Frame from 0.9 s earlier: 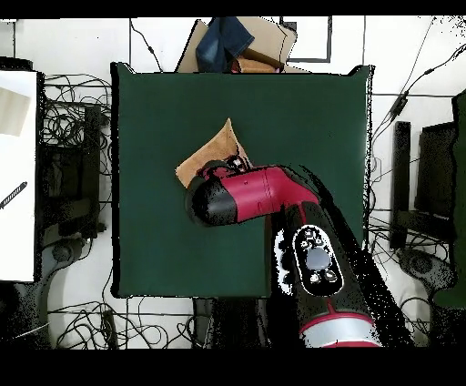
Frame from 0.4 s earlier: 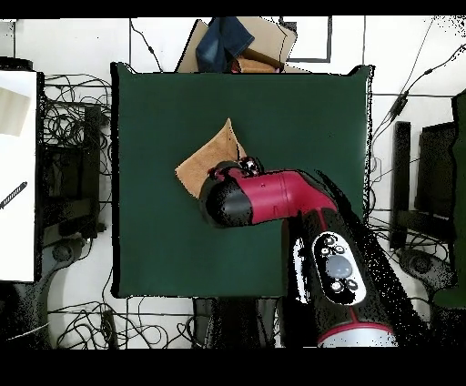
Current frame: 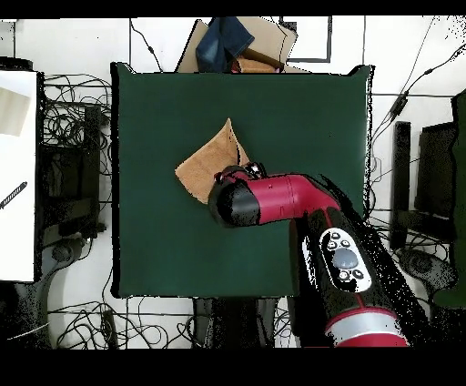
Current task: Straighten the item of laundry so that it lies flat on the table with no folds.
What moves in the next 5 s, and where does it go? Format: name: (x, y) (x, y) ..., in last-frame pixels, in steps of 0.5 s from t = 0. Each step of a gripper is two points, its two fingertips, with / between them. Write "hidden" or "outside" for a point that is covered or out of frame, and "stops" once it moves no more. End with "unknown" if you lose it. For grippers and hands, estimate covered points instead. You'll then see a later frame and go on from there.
orange towel: (221, 166) (219, 166) (220, 166) (220, 165) (221, 165) (221, 166) (222, 166) (223, 168) (225, 167) (230, 160) (232, 155)
gripper: (229, 172)/(243, 167) (221, 179)/(234, 174) (219, 174)/(232, 169) (234, 172)/(239, 171) (240, 171)/(240, 171) (242, 170)/(242, 170) (243, 171)/(243, 171) (246, 172)/(246, 172) (247, 169)/(247, 169) (262, 149)/(262, 149) (261, 137)/(261, 137)

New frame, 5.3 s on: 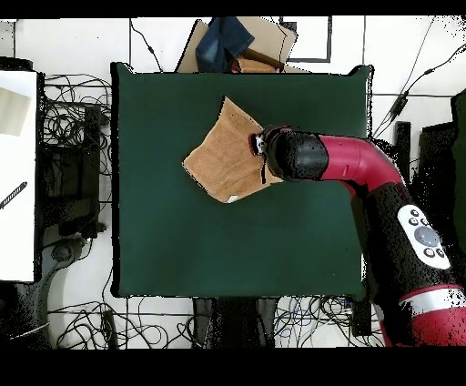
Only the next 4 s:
orange towel: (233, 153) (239, 149) (250, 142) (258, 135) (260, 134) (263, 132) stops
gripper: (261, 134)/(261, 134) (267, 129)/(267, 129) (284, 112)/(284, 112) (290, 104)/(290, 104) (290, 105)/(290, 104) (280, 101)/(293, 93) (284, 93)/(297, 85) (276, 101)/(289, 92) (251, 118)/(263, 108)

